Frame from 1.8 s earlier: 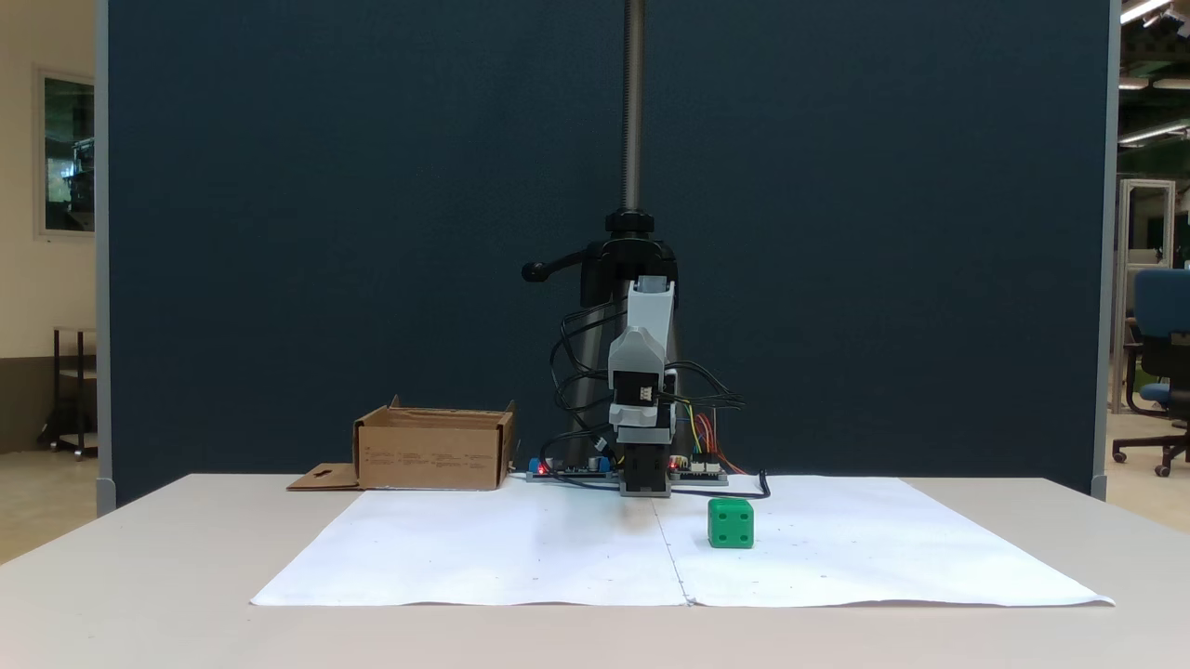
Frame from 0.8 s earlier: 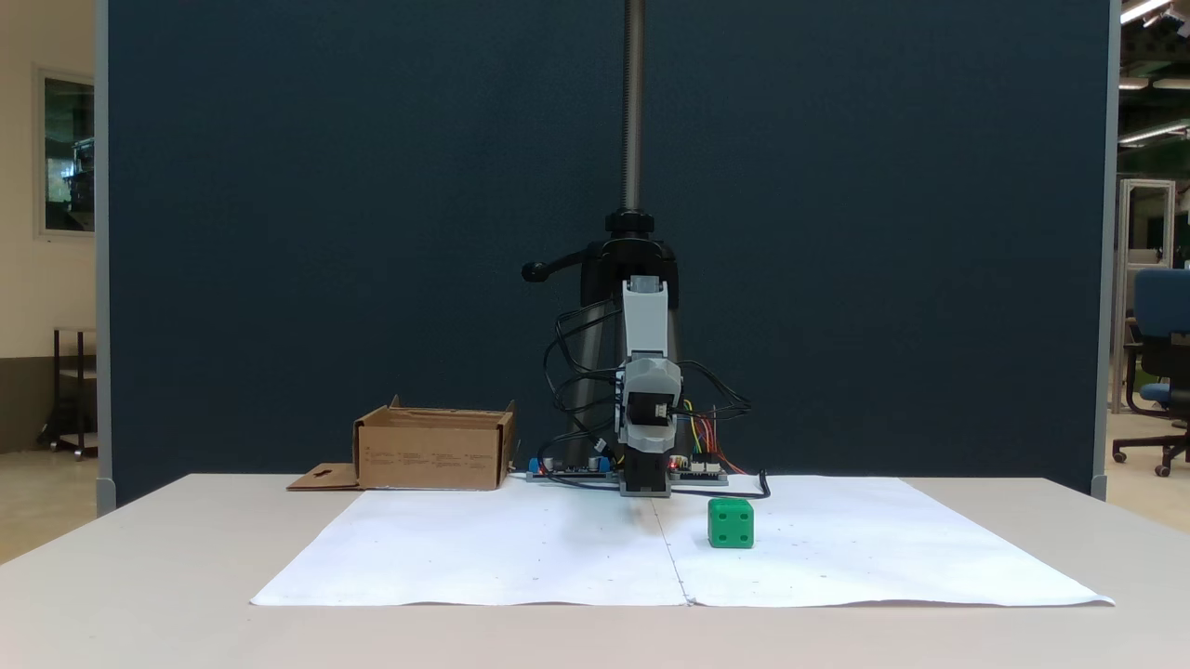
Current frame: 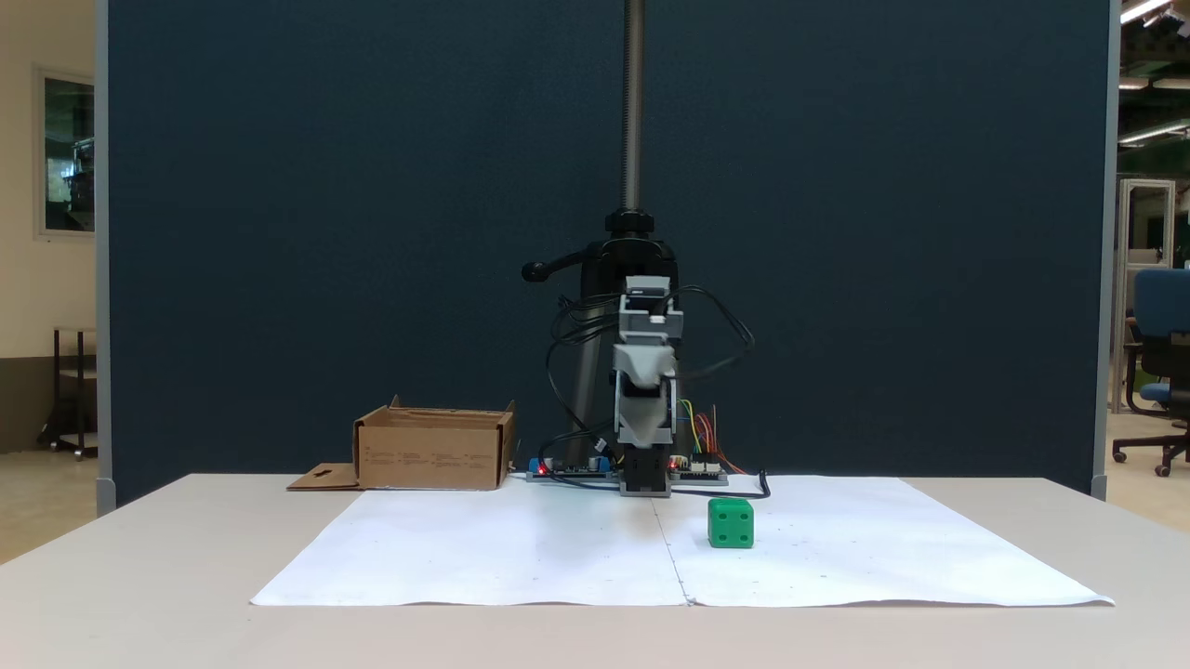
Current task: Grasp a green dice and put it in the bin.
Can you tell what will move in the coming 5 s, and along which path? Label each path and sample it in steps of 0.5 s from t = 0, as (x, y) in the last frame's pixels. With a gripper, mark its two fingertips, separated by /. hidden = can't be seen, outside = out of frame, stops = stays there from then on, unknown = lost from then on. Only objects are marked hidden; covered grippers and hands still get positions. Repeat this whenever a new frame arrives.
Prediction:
gripper: (649, 370)/(648, 416) (672, 419)/(673, 434) (693, 463)/(697, 460) (714, 471)/(715, 466) (723, 503)/(722, 490) (730, 513)/(730, 501) (739, 540)/(739, 523) (741, 558)/(740, 539) (742, 567)/(742, 548) stops

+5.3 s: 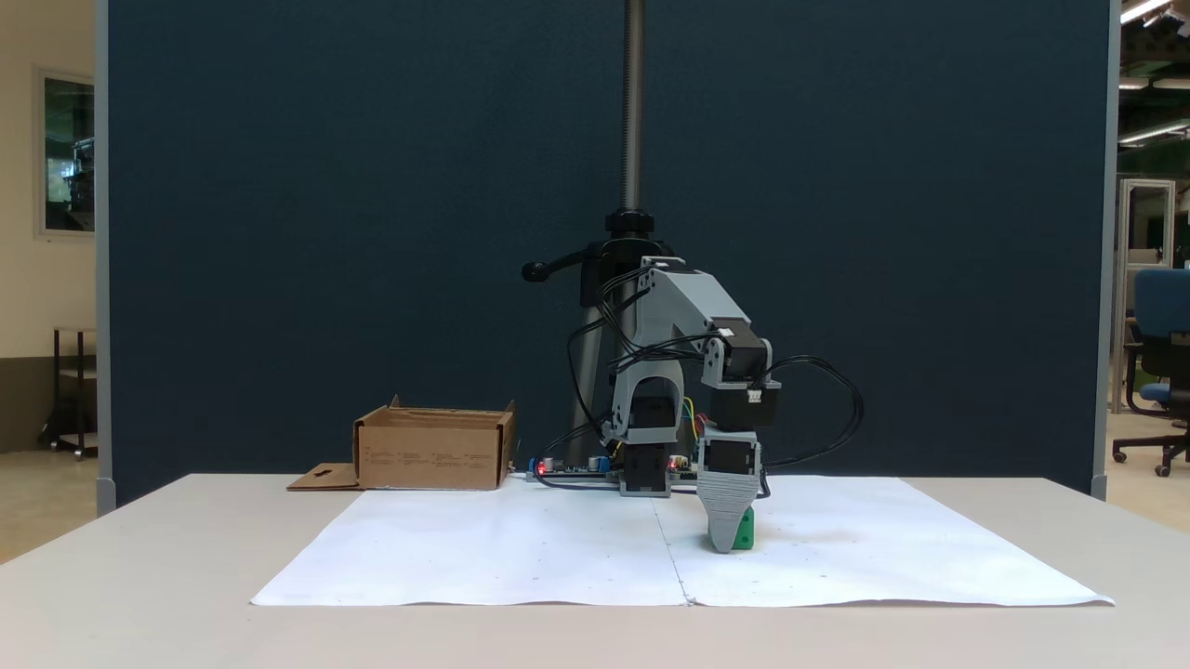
green dice: (731, 524) (731, 524) (660, 481) (524, 411) (441, 368) (419, 364) (426, 374) (435, 401) hidden hidden hidden
gripper: (739, 565)/(739, 552) (742, 561)/(742, 552) (659, 517)/(672, 515) (462, 408)/(486, 427) (391, 343)/(411, 366) (377, 345)/(394, 364) (392, 362)/(410, 378) (401, 393)/(422, 407) (380, 387)/(416, 410) (332, 324)/(364, 361) (385, 254)/(409, 314)

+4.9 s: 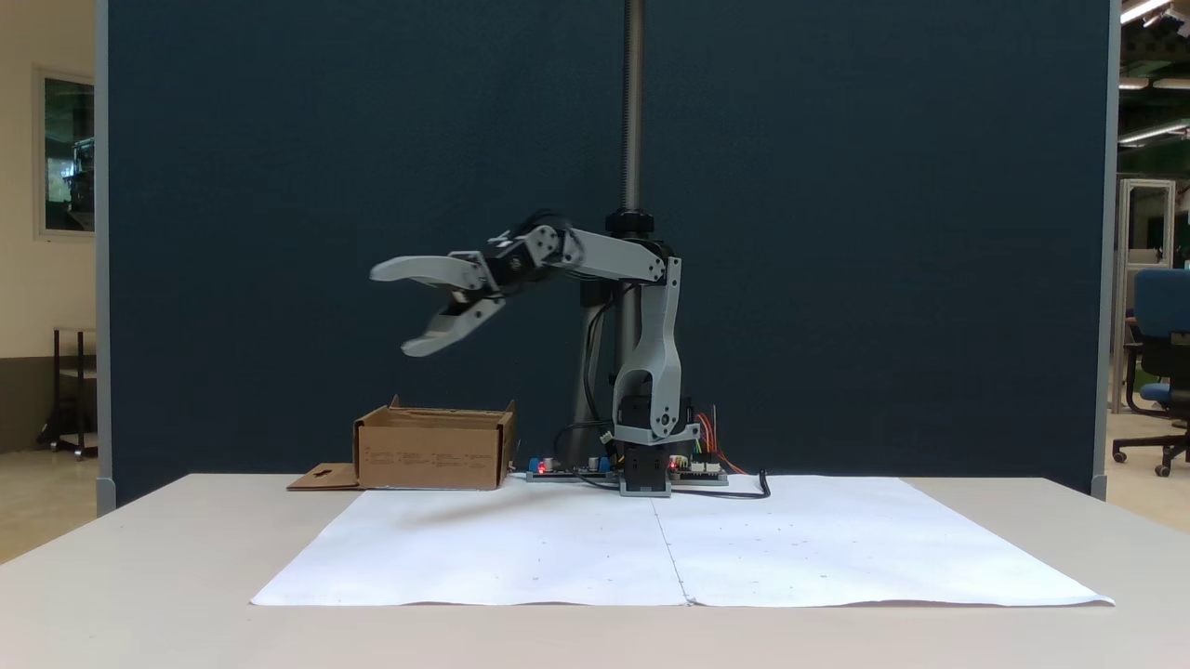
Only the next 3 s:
gripper: (363, 259)/(388, 317) (541, 242)/(553, 308) (649, 336)/(651, 395) (662, 409)/(662, 463) (661, 358)/(663, 418) (660, 299)/(663, 357) (660, 299)/(663, 356)

